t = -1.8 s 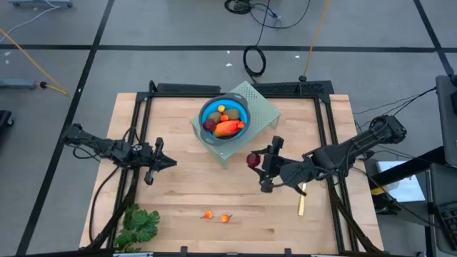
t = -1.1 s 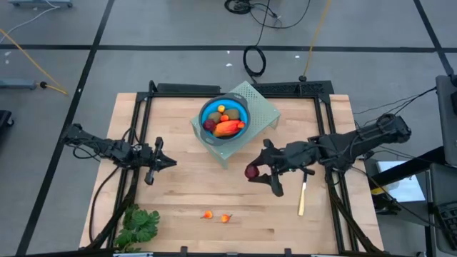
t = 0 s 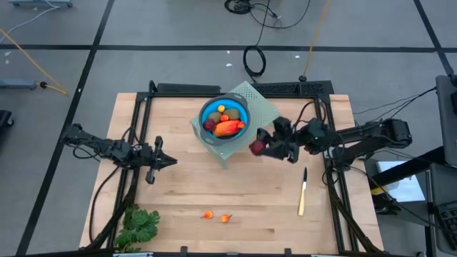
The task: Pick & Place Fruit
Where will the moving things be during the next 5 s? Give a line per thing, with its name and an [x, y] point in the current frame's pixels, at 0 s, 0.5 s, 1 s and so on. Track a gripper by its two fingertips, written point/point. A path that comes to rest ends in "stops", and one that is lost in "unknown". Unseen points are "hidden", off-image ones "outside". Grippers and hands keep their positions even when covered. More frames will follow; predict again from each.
dark red plum: [257, 148] [255, 135] [253, 123] [245, 118] [242, 115] [241, 115] [240, 114] [239, 112] [237, 112] [236, 114] [234, 115]
robot's right gripper: [258, 152]/[249, 147] [260, 138]/[251, 134] [253, 123]/[249, 115] [240, 122]/[240, 110] [237, 120]/[238, 107] [238, 119]/[239, 107] [234, 119]/[235, 108] [228, 120]/[229, 110] [232, 117]/[234, 108] [231, 119]/[234, 110] [230, 121]/[232, 112]

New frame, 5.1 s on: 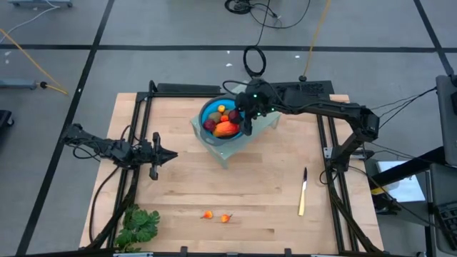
robot's left gripper: [177, 155]/[177, 156] [177, 155]/[177, 156] [177, 155]/[177, 156] [177, 155]/[177, 156] [177, 155]/[177, 156] [177, 155]/[177, 156] [177, 155]/[177, 156] [177, 155]/[177, 156] [177, 155]/[177, 156] [176, 149]/[176, 150] [174, 144]/[174, 145]
robot's right gripper: [230, 121]/[232, 112] [230, 122]/[232, 111] [229, 118]/[232, 106] [239, 113]/[242, 102] [246, 113]/[247, 107] [248, 112]/[249, 110] [249, 113]/[249, 113] [249, 129]/[249, 129] [260, 136]/[260, 136] [283, 137]/[283, 137] [297, 139]/[297, 139]

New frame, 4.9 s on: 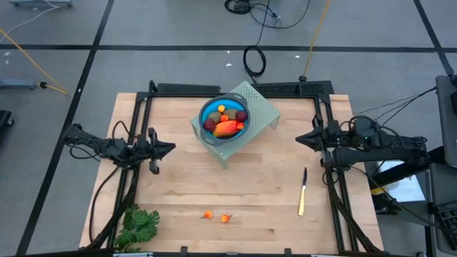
robot's left gripper: [175, 145]/[175, 146] [177, 143]/[177, 144] [188, 146]/[189, 147] [201, 154]/[201, 156] [208, 174]/[208, 175] [212, 193]/[212, 195] [213, 202]/[214, 203] [218, 209]/[218, 209] [220, 225]/[220, 225] [210, 226]/[210, 226] [211, 226]/[211, 226]
robot's right gripper: [295, 139]/[295, 139] [297, 143]/[297, 143] [298, 145]/[298, 145] [298, 146]/[298, 146] stops

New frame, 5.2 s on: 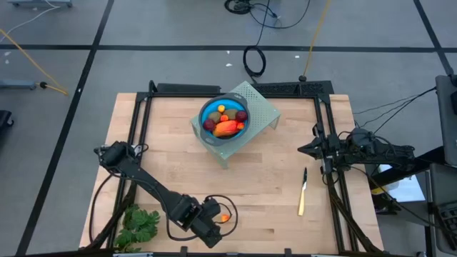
robot's left gripper: [211, 225]/[211, 225] [212, 218]/[215, 222] [209, 209]/[217, 219] [205, 206]/[211, 220] [208, 209]/[212, 223] [208, 207]/[212, 220] [207, 206]/[211, 220] [208, 209]/[210, 216] [207, 209]/[209, 215] [208, 208]/[211, 213] [209, 196]/[212, 201]

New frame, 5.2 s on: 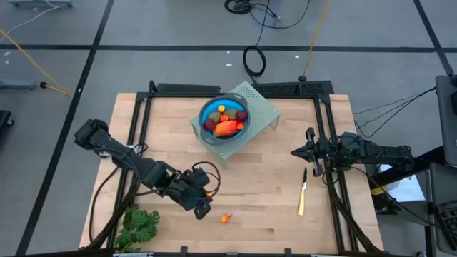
orange-yellow cherry: [208, 193] [220, 186] [223, 168] [227, 142] [229, 121] [224, 113] [221, 104] [220, 105] stops
robot's left gripper: [209, 195]/[212, 200] [223, 185]/[225, 192] [224, 166]/[226, 173] [228, 137]/[229, 143] [229, 114]/[231, 121] [223, 106]/[225, 112] [221, 103]/[223, 108] [220, 104]/[223, 110] stops

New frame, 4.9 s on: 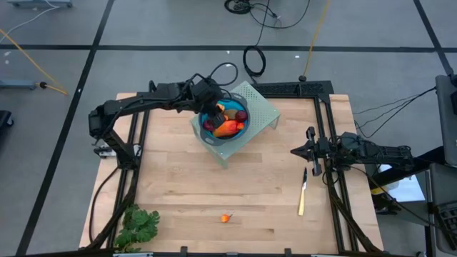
robot's left gripper: [217, 104]/[221, 110] [217, 102]/[222, 110] [216, 100]/[222, 106] [226, 117]/[230, 127] [229, 154]/[230, 166] [236, 184]/[237, 195] [235, 204]/[239, 214] [231, 222]/[235, 230] [229, 223]/[233, 232] [224, 214]/[226, 225] [223, 215]/[226, 225]

